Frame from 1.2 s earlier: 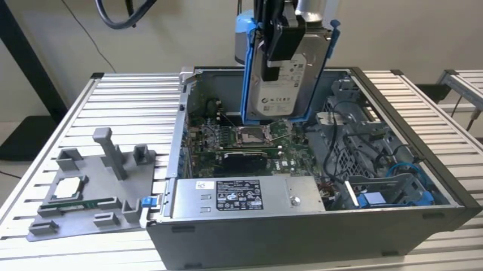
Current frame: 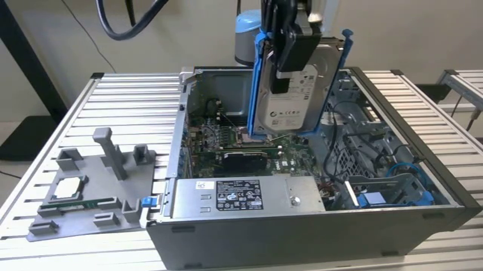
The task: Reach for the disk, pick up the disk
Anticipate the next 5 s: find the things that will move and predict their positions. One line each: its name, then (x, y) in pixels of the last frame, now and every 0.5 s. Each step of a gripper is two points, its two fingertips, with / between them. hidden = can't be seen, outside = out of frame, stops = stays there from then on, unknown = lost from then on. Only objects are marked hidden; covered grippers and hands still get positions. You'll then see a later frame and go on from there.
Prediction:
hard disk in blue caddy: (296, 87) (303, 91) (311, 94) (319, 98) (328, 101) (336, 104) (346, 108) (357, 112) (369, 116) (381, 120) (392, 123)
gripper: (288, 101)/(288, 101) (294, 105)/(294, 105) (301, 108)/(301, 108) (309, 112)/(309, 112) (317, 116)/(317, 116) (324, 120)/(324, 120) (332, 124)/(332, 124) (339, 128)/(339, 128) (348, 131)/(348, 131) (361, 133)/(361, 133) (375, 134)/(375, 134)

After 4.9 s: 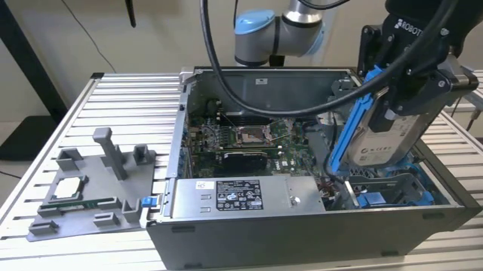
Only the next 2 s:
hard disk in blue caddy: (390, 123) (403, 125) (418, 128) (425, 130) (429, 132)
gripper: (372, 134)/(372, 134) (386, 136)/(386, 136) (399, 138)/(399, 138) (408, 141)/(408, 141) (408, 141)/(408, 141)

